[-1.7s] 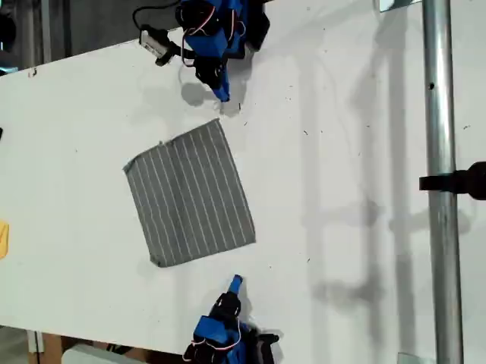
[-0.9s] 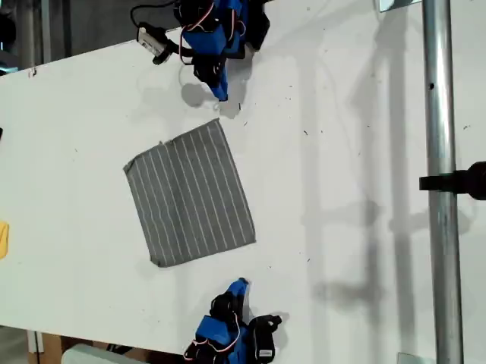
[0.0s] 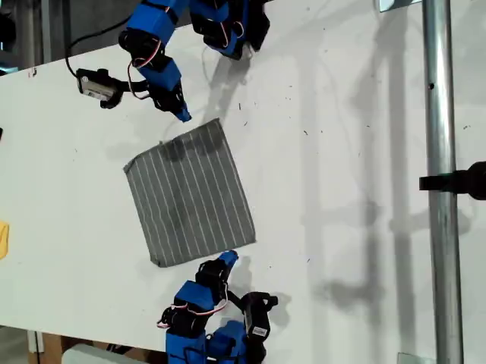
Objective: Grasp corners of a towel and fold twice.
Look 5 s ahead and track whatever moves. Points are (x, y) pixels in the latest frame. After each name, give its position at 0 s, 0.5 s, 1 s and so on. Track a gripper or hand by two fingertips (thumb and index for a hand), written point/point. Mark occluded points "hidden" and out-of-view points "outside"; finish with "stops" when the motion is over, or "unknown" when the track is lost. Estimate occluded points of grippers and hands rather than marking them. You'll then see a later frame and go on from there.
robot's left gripper: (233, 249)/(233, 249) (233, 240)/(233, 240) (234, 240)/(234, 240) (235, 240)/(235, 240) (236, 242)/(236, 242) (235, 233)/(227, 253) (239, 222)/(231, 241) (245, 223)/(239, 240) (243, 216)/(243, 218) (253, 219)/(253, 219) (247, 229)/(247, 230)
robot's right gripper: (184, 113)/(184, 113) (176, 117)/(179, 129) (193, 117)/(201, 136) (206, 119)/(213, 135) (205, 122)/(206, 122) (207, 123)/(207, 124) (207, 124)/(207, 124) (205, 126)/(205, 126) (206, 124)/(206, 124) (220, 124)/(220, 124) (210, 128)/(210, 129)

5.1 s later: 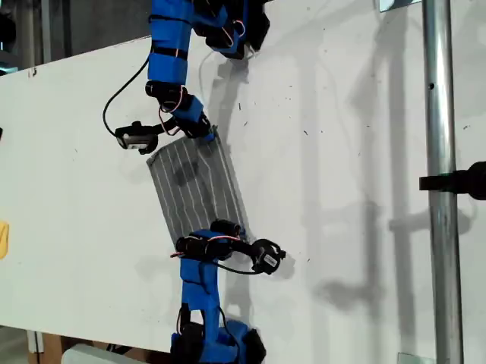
gray striped towel: (197, 192) (186, 199) (180, 201) (177, 200) (174, 200) stops
operator's hand: outside (470, 77)/(453, 44) (469, 74)/(454, 42) (469, 69)/(454, 39) (468, 64)/(454, 36) (470, 56)/(456, 27) outside outside outside outside (461, 74)/(457, 47)
robot's left gripper: (242, 230)/(242, 231) (201, 236)/(201, 236) (171, 247)/(171, 247) (185, 244)/(185, 245) (194, 244)/(194, 246) (198, 252)/(195, 266) (194, 271)/(194, 288) (217, 287)/(219, 301) (245, 285)/(245, 287) (247, 280)/(247, 281) (246, 280)/(246, 280)
robot's right gripper: (206, 131)/(206, 131) (168, 148)/(169, 149) (132, 154)/(132, 154) (148, 144)/(148, 144) (161, 141)/(161, 142) (159, 132)/(162, 146) (153, 113)/(154, 134) (172, 86)/(168, 111) (198, 89)/(192, 114) (167, 109)/(163, 136) (158, 134)/(157, 159)

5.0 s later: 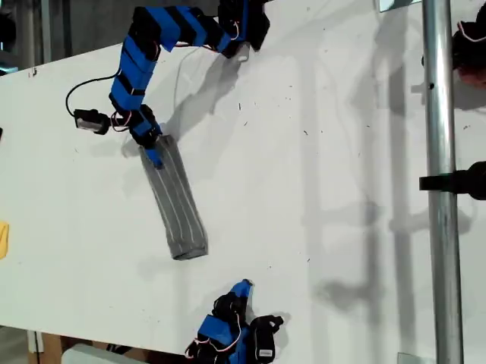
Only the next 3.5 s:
gray striped towel: (174, 197) (183, 179) (192, 160) (205, 152) (210, 156) (208, 160) stops
robot's right gripper: (158, 134)/(157, 159) (167, 156)/(167, 168) (181, 124)/(181, 124) (200, 94)/(200, 94) (203, 146)/(203, 147) (162, 157)/(156, 175) (211, 109)/(211, 109) (232, 93)/(230, 98)

